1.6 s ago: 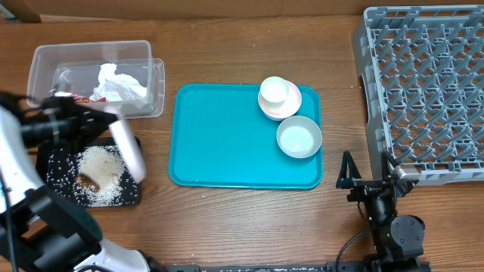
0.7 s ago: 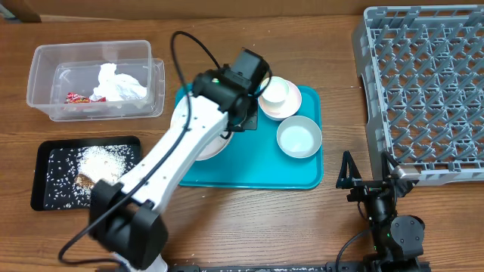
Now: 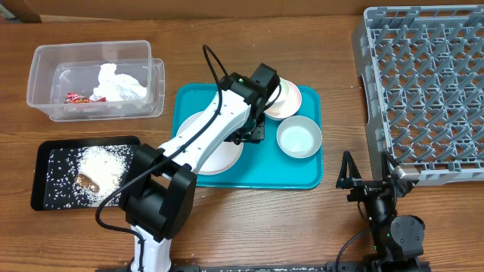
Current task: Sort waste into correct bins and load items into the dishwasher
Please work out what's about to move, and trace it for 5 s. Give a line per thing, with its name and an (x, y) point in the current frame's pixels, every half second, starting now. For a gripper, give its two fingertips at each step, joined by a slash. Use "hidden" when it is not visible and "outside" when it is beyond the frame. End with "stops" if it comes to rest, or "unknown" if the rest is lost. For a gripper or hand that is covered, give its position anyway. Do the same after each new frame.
robot's left gripper: (235, 137)/(249, 138) (254, 94)/(280, 94) (235, 78)/(259, 77) (102, 77)/(141, 56) (89, 88)/(124, 60) stops
robot's right gripper: (347, 152)/(383, 152) (347, 152)/(383, 152) (347, 152)/(383, 152) (347, 152)/(383, 152) (333, 159)/(355, 149) (332, 175)/(334, 161) (313, 138)/(347, 142) (274, 144)/(311, 141) (268, 142)/(299, 138) (275, 151)/(297, 149) (285, 149)/(286, 149)

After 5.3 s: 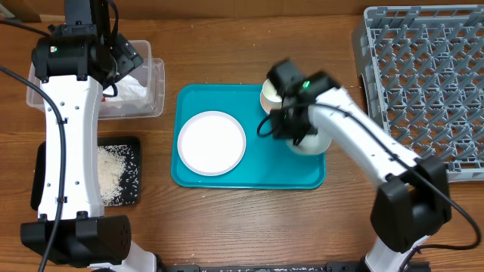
robot's right gripper: (286, 136)/(286, 136) (415, 64)/(415, 64) outside outside outside outside outside outside outside outside outside

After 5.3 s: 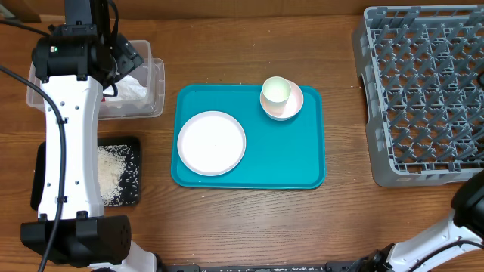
robot's right gripper: outside outside outside outside outside outside outside outside outside outside (305, 55)/(326, 59)

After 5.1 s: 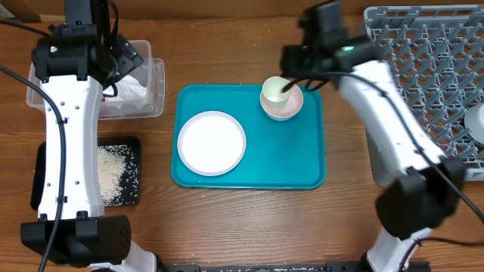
white cup: (277, 92) (277, 92) hidden hidden hidden (424, 31) (455, 36) (479, 47) (482, 51) (474, 45) (476, 49)
robot's right gripper: (285, 63)/(307, 64) (255, 91)/(273, 88) (264, 92)/(273, 91) (269, 88)/(269, 88) (334, 34)/(334, 34) outside outside outside outside outside outside

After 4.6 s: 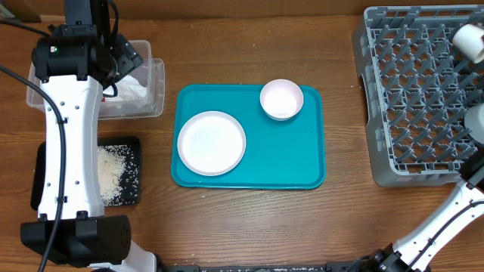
white cup: (471, 43) (478, 50) (482, 60) (481, 82) (481, 82) (481, 82) (481, 82) (481, 82) (481, 82) hidden (481, 82)
pink bowl: (281, 100) (281, 100) (281, 100) (281, 100) (281, 100) (281, 100) (281, 100) (283, 98) (339, 73) (420, 41) hidden
robot's right gripper: outside outside outside outside outside (335, 37)/(364, 44) (254, 85)/(273, 82) (262, 106)/(268, 104) (282, 72)/(282, 72) outside outside

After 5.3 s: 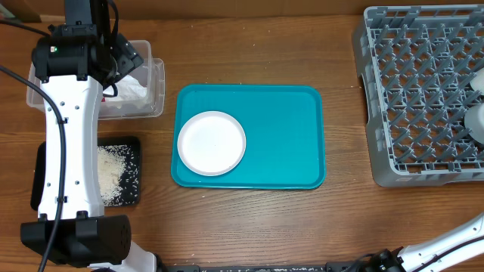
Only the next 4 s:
robot's right gripper: outside outside outside outside outside outside outside outside (463, 15)/(469, 30)

